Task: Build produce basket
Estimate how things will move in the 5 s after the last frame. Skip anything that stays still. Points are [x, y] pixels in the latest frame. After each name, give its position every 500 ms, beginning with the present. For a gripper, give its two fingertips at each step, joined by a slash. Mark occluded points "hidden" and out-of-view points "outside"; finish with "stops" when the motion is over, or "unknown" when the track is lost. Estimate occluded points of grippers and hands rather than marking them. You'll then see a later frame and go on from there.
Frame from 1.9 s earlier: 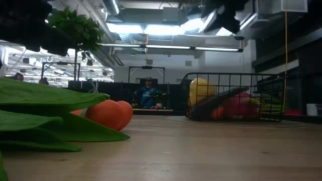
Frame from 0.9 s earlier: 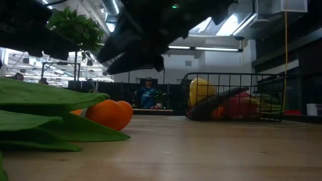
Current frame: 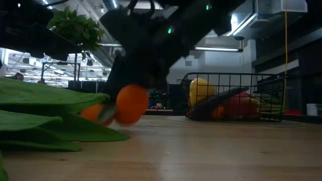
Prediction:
orange fruit cluster with leaves: [118, 107] [181, 36] [219, 44] [213, 84] [210, 94] stops
corn in green husk: [43, 117] [43, 117] [43, 117] [43, 117] [43, 117] [43, 117] [42, 118] [44, 114] [92, 84] [150, 52] [197, 28]
robot's left gripper: [81, 49]/[76, 48] [81, 50]/[76, 49] [81, 51]/[76, 49] [81, 51]/[76, 50] [81, 52]/[76, 50] [81, 53]/[77, 52] [81, 54]/[77, 53] [81, 55]/[77, 54] [81, 56]/[77, 55] stops
robot's right gripper: [100, 97]/[100, 97] [171, 19]/[171, 19] [218, 41]/[219, 40] [217, 50]/[223, 46] [144, 3]/[149, 18] [44, 28]/[62, 47] outside/[9, 71] [35, 120]/[57, 120] [124, 76]/[124, 76] outside outside

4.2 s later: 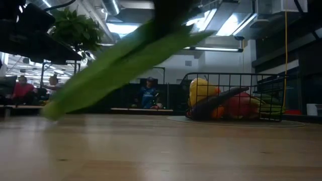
orange fruit cluster with leaves: [210, 94] [210, 94] [210, 94] [210, 94] [210, 94] [206, 94] [201, 95] [199, 95] [198, 96] stops
corn in green husk: [122, 66] [169, 42] [215, 19] [235, 24] [237, 49] [234, 58] [230, 67] [229, 71] stops
black wire basket: [234, 97] [234, 97] [234, 97] [234, 97] [234, 97] [229, 97] [223, 97] [220, 97] [219, 97] stops
yellow bell pepper: [202, 94] [202, 94] [202, 94] [202, 94] [202, 94] [196, 94] [190, 93] [186, 93] [184, 93] stops
long purple eggplant: [215, 103] [215, 103] [215, 103] [215, 103] [215, 103] [209, 103] [203, 103] [199, 103] [197, 103] stops
small orange fruit: [217, 112] [217, 112] [217, 112] [217, 112] [217, 112] [211, 112] [205, 112] [201, 112] [199, 112] stops
pink dragon fruit: [241, 106] [241, 106] [241, 106] [241, 106] [241, 106] [235, 106] [230, 106] [226, 105] [224, 105] stops
green stalk vegetable: [265, 106] [265, 106] [265, 106] [265, 106] [265, 106] [259, 106] [254, 106] [250, 106] [248, 106] stops
round grey mat: [235, 121] [235, 121] [235, 121] [235, 121] [235, 121] [230, 121] [224, 121] [220, 121] [219, 121] stops
robot's right gripper: [158, 40]/[158, 40] outside outside [258, 16]/[258, 16] [250, 34]/[250, 34] [246, 42]/[246, 42] [239, 55]/[239, 56] [250, 71]/[253, 70] [246, 61]/[249, 60] [238, 54]/[240, 55] [233, 53]/[240, 56]

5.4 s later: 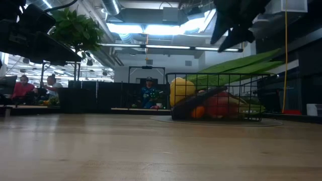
corn in green husk: [229, 71] [223, 81] [223, 77] stops
robot's left gripper: [81, 59]/[77, 58] [81, 59]/[77, 58] [81, 59]/[77, 58] [81, 59]/[77, 58] [82, 53]/[77, 51] [85, 52]/[81, 51] [83, 67]/[80, 65] stops
robot's right gripper: [212, 42]/[219, 48] [213, 84]/[221, 80] [211, 66]/[219, 64] [216, 60]/[224, 62] [239, 17]/[239, 29] outside outside outside/[259, 18] [275, 6]/[259, 22] [282, 17]/[266, 31] [280, 29]/[266, 41]

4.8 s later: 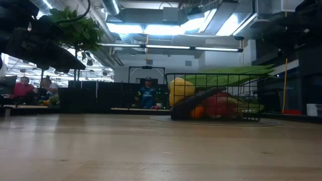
robot's right gripper: [281, 21]/[266, 34] [275, 29]/[262, 40] [262, 34]/[253, 43] [263, 37]/[253, 45] [267, 37]/[255, 47] stops

